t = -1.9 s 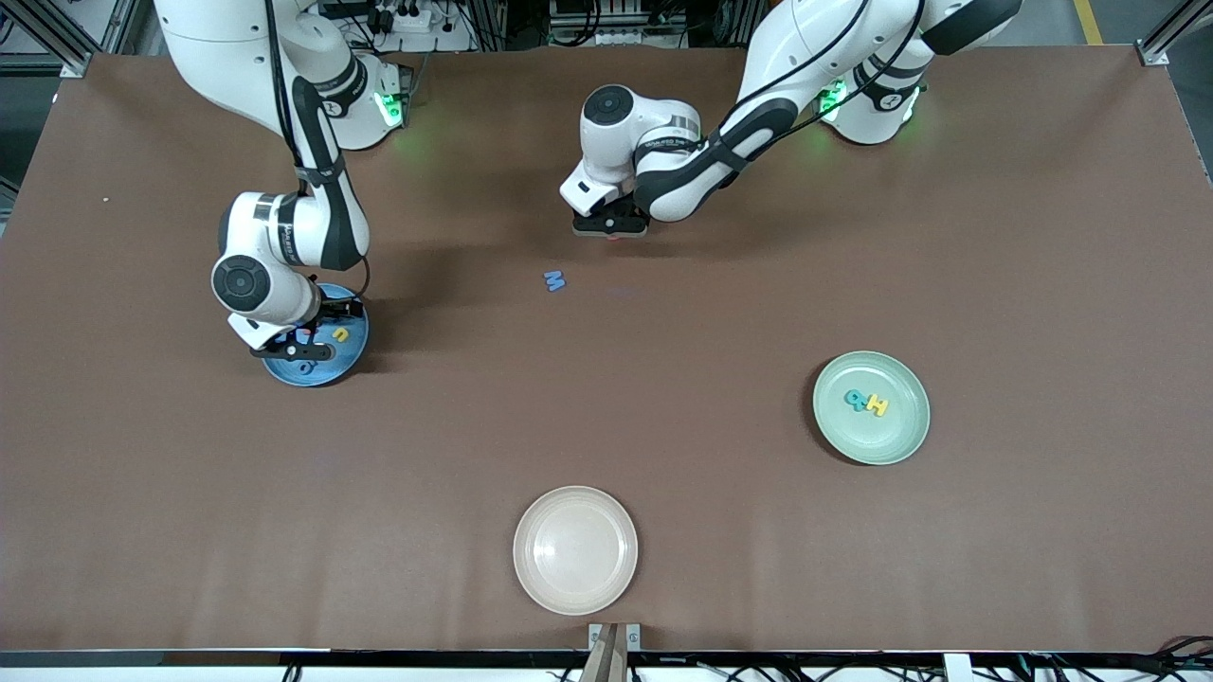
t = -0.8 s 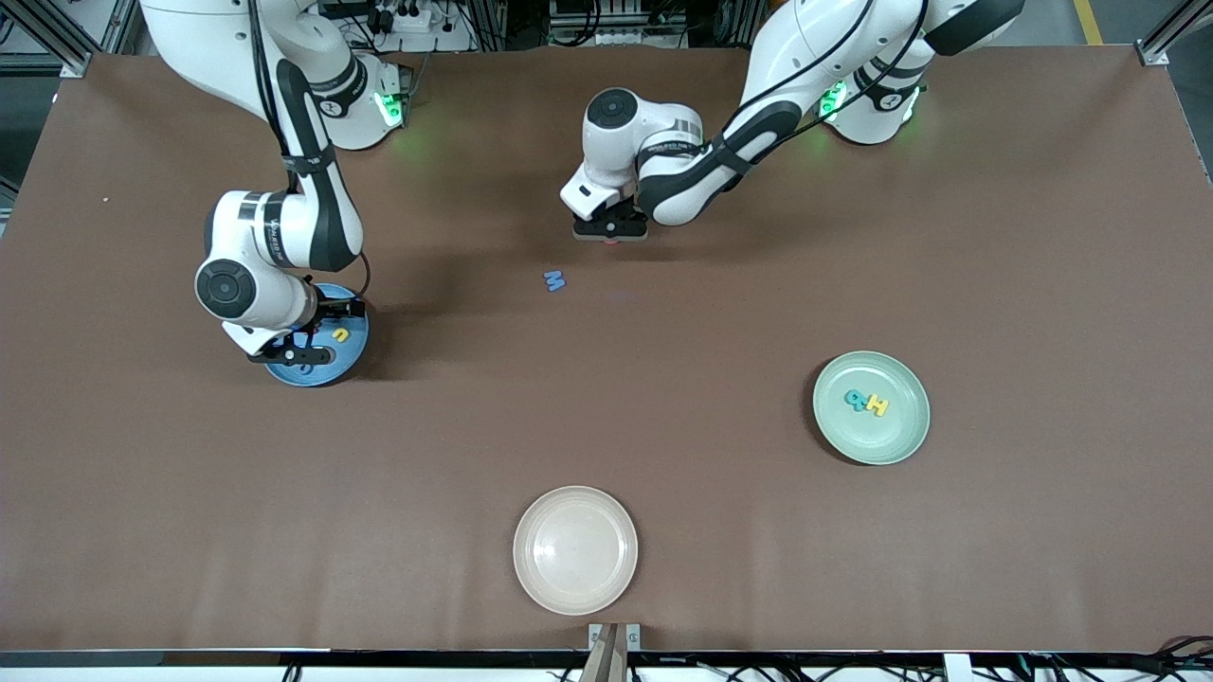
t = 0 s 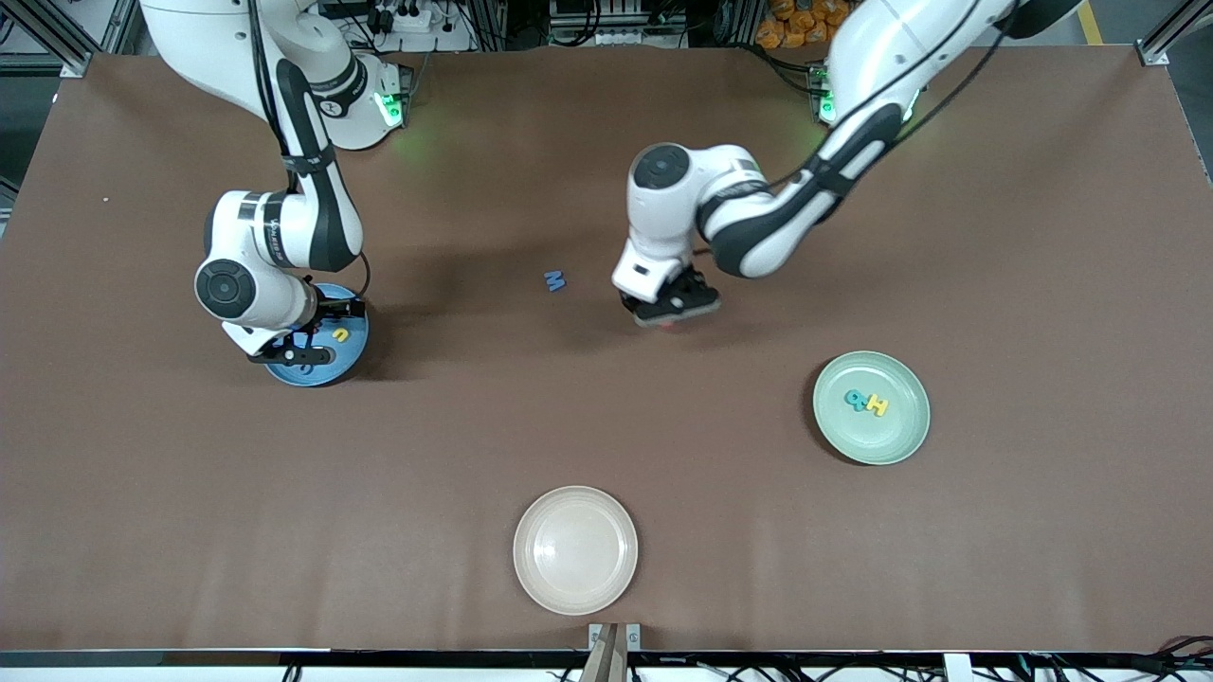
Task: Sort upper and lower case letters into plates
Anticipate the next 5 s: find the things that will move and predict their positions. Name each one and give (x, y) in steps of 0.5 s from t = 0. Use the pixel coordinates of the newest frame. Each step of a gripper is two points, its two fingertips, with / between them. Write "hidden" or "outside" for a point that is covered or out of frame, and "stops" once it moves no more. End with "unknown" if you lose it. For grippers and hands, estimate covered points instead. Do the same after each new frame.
red letter: (665, 318) hidden hidden hidden hidden hidden (893, 434) (893, 434) (893, 434) hidden hidden
robot's left gripper: (654, 321)/(673, 317) (746, 392)/(766, 388) (821, 423)/(843, 421) (870, 430)/(892, 430) (880, 428)/(907, 429) (824, 406)/(879, 404) (734, 362)/(788, 358) (691, 341)/(744, 335) (727, 366)/(782, 359) (816, 397)/(870, 387) (844, 403)/(897, 390)

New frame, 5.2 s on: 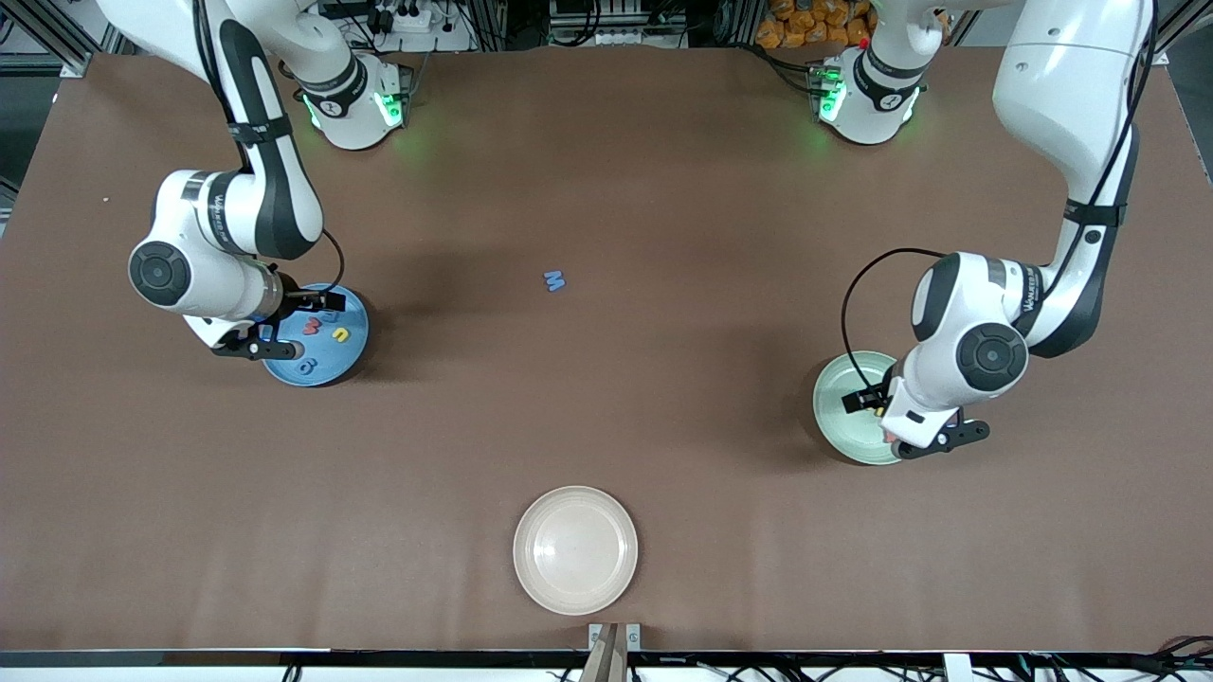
robot's left gripper: (856, 404)/(908, 389) (864, 408)/(915, 392) (865, 408)/(918, 391) (868, 391)/(924, 373) (880, 358)/(942, 339) (844, 340)/(909, 326) (819, 331)/(884, 320) (802, 324)/(866, 315) (805, 322)/(870, 313) (823, 313)/(890, 303) (830, 311)/(897, 300)
robot's right gripper: (289, 303)/(339, 305) (289, 303)/(339, 305) (289, 302)/(339, 305) (289, 302)/(339, 305) (289, 302)/(339, 305) (291, 301)/(341, 304) (336, 301)/(382, 308) (387, 282)/(432, 293) (407, 270)/(452, 281) (417, 265)/(462, 275) (438, 254)/(484, 260)

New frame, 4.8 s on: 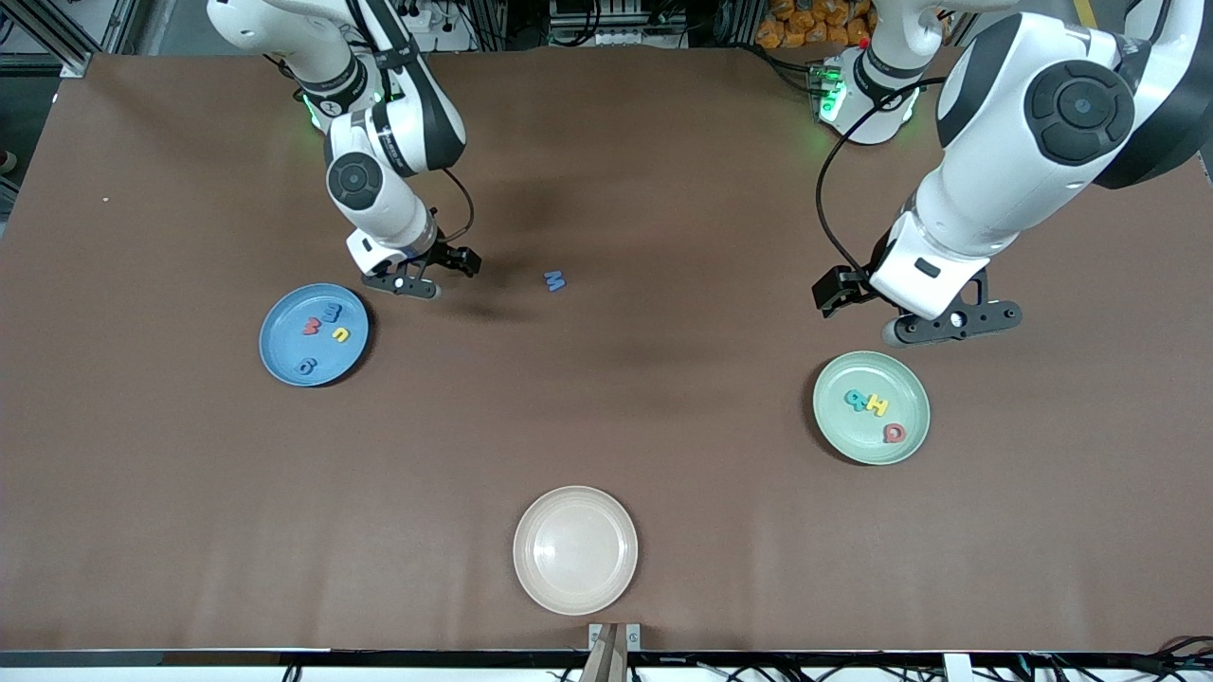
robot's left gripper: (827, 312)/(894, 301) (830, 311)/(898, 300) (838, 306)/(906, 295) (819, 299)/(886, 289) (715, 281)/(779, 276) (650, 274)/(708, 265) (614, 277)/(668, 268) (586, 272)/(636, 263) (568, 272)/(616, 262) (564, 275)/(607, 265) (550, 285)/(591, 273)
robot's right gripper: (426, 262)/(471, 271) (449, 247)/(495, 251) (447, 242)/(493, 246) (441, 242)/(487, 248) (445, 243)/(491, 241) (448, 249)/(494, 233) (447, 260)/(489, 235) (448, 264)/(490, 238) (470, 268)/(509, 238) (472, 265)/(509, 234) (436, 281)/(478, 252)

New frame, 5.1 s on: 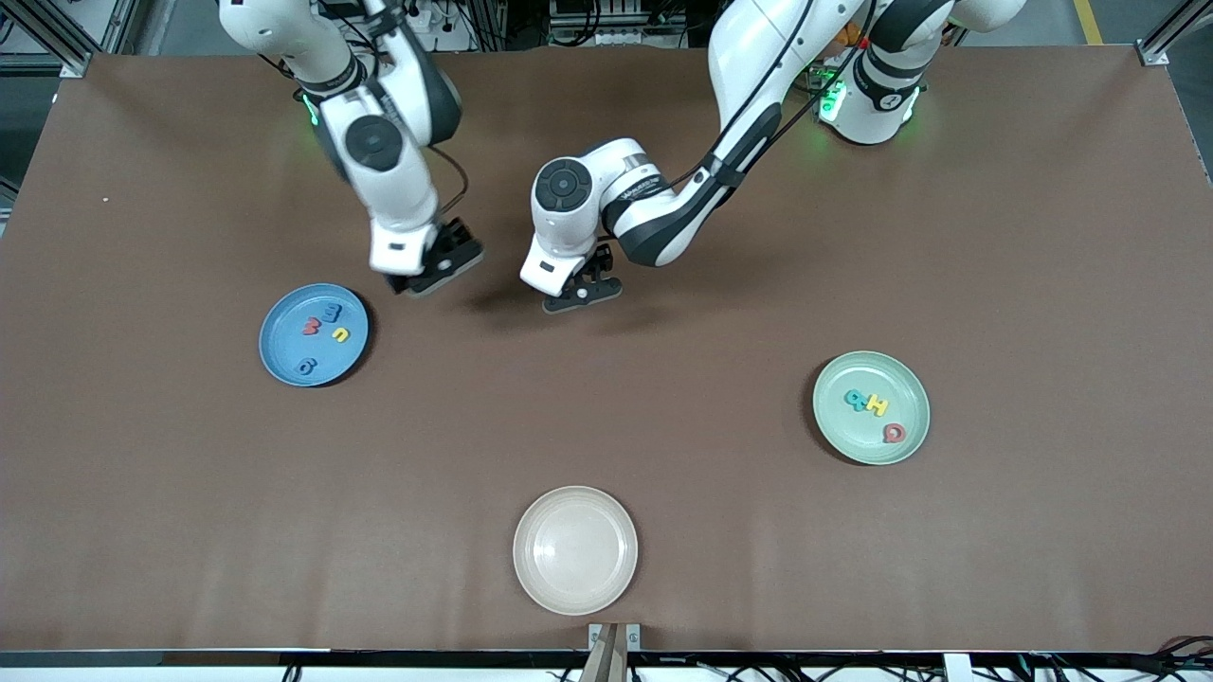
robot's left gripper: (548, 287)/(589, 276) (540, 284)/(578, 273) (537, 280)/(573, 270) (540, 284)/(566, 277) (545, 287)/(562, 283) (584, 326)/(603, 321) (715, 361)/(737, 358) (853, 364)/(874, 361) (874, 369)/(916, 364) (919, 376)/(987, 369) (978, 302)/(1060, 292)
robot's right gripper: (415, 292)/(458, 264) (332, 321)/(382, 300) (238, 317)/(291, 297) (173, 307)/(232, 285) (87, 275)/(157, 250) (48, 256)/(125, 230) (20, 243)/(104, 220) (17, 236)/(101, 218) (35, 231)/(112, 237) outside/(81, 226) outside/(57, 221)

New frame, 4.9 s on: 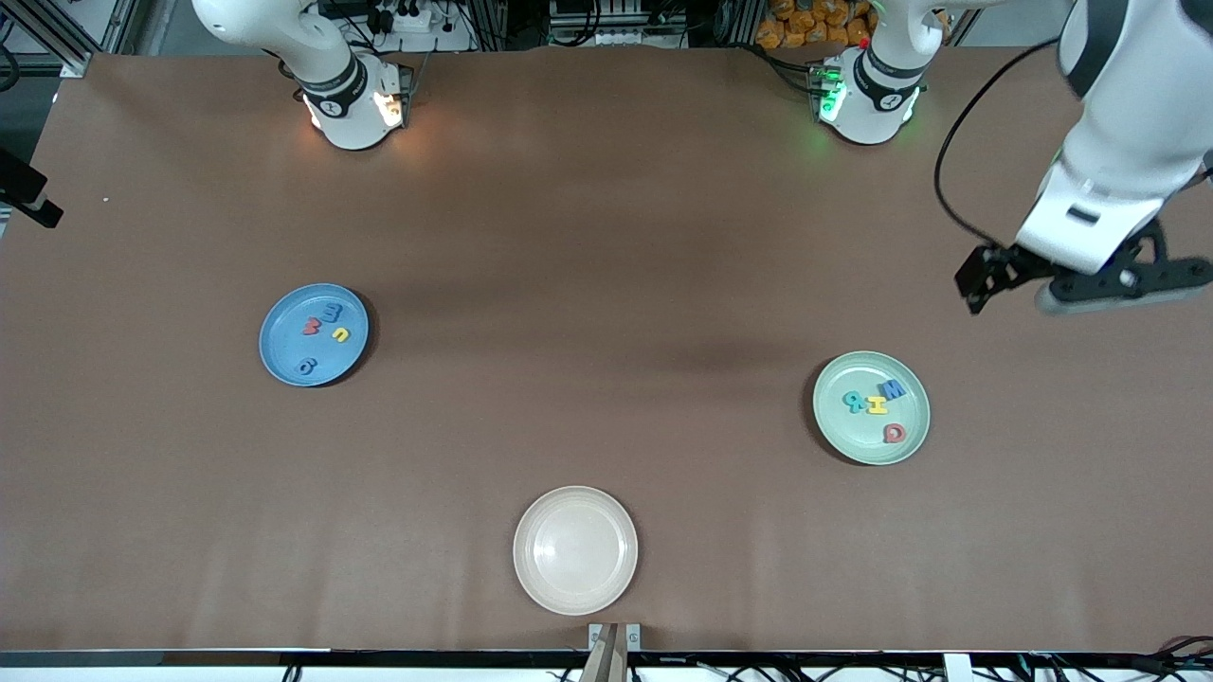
robot's left gripper: (974, 311)/(1054, 300) (1011, 215)/(1093, 208) (1022, 188)/(1104, 185) (999, 213)/(1080, 214) (1001, 214)/(1083, 215) (994, 218)/(1075, 220) (996, 218)/(1077, 220) stops
robot's right gripper: outside/(57, 221) outside/(67, 222) outside/(72, 223) outside/(72, 223) (2, 222)/(86, 229) (34, 237)/(115, 244) (41, 249)/(121, 254) (41, 251)/(121, 257) (42, 255)/(120, 260) (46, 259)/(121, 264) (52, 264)/(125, 268)

